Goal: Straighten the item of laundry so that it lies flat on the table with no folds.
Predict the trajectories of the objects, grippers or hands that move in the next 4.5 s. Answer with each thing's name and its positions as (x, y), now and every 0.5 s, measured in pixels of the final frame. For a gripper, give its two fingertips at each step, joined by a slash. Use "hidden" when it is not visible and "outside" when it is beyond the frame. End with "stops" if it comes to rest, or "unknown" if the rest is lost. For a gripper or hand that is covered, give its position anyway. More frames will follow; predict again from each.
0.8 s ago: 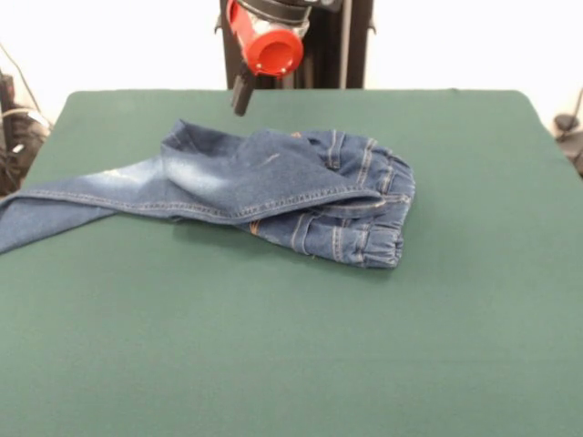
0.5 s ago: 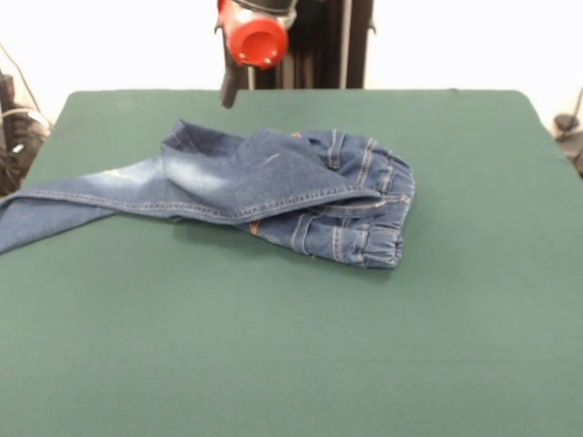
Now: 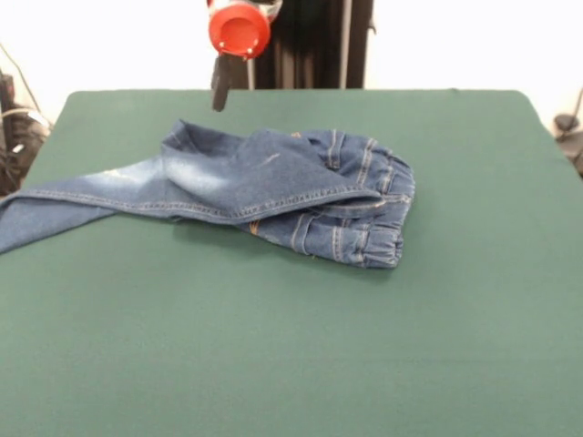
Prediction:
blue jeans: (248, 191) (248, 191) (248, 191) (248, 192) (250, 194) (248, 191) (241, 184) (230, 176) stops
gripper: (216, 106)/(216, 90) (241, 117)/(243, 99) (267, 146)/(268, 127) (283, 189)/(284, 168) (296, 208)/(296, 191) (283, 180)/(283, 180) (219, 96)/(219, 96) (109, 44)/(109, 44) (118, 54)/(118, 54) (161, 72)/(156, 60)

